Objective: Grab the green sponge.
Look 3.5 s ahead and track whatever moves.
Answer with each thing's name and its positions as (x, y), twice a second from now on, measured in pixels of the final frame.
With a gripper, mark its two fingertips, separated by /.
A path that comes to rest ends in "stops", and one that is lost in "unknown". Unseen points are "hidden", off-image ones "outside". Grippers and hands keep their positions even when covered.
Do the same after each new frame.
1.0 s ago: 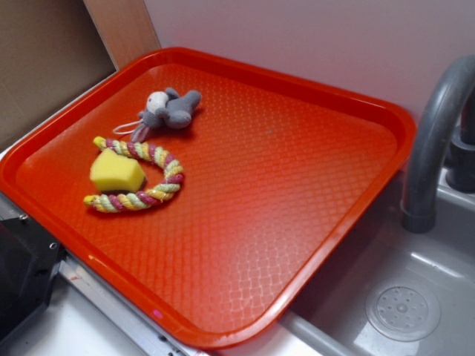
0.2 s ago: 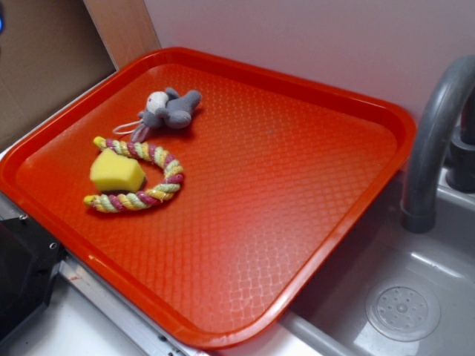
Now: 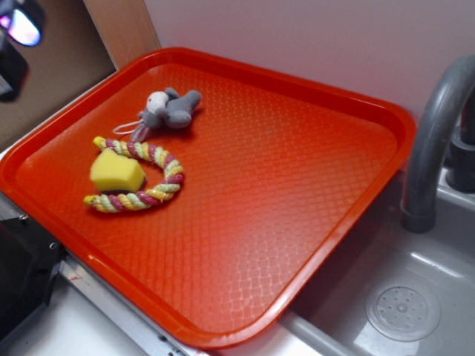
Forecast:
yellow-green sponge: (117, 171) (117, 171) (117, 171) (118, 171) (119, 170) (119, 170) (111, 172) (90, 134)
robot's right gripper: (40, 32)/(29, 72) (117, 98)/(99, 146) (137, 145)/(115, 190) (144, 150)/(125, 191) (143, 154)/(126, 191) (141, 157)/(124, 194) (132, 164)/(117, 191) (115, 123)/(109, 149)

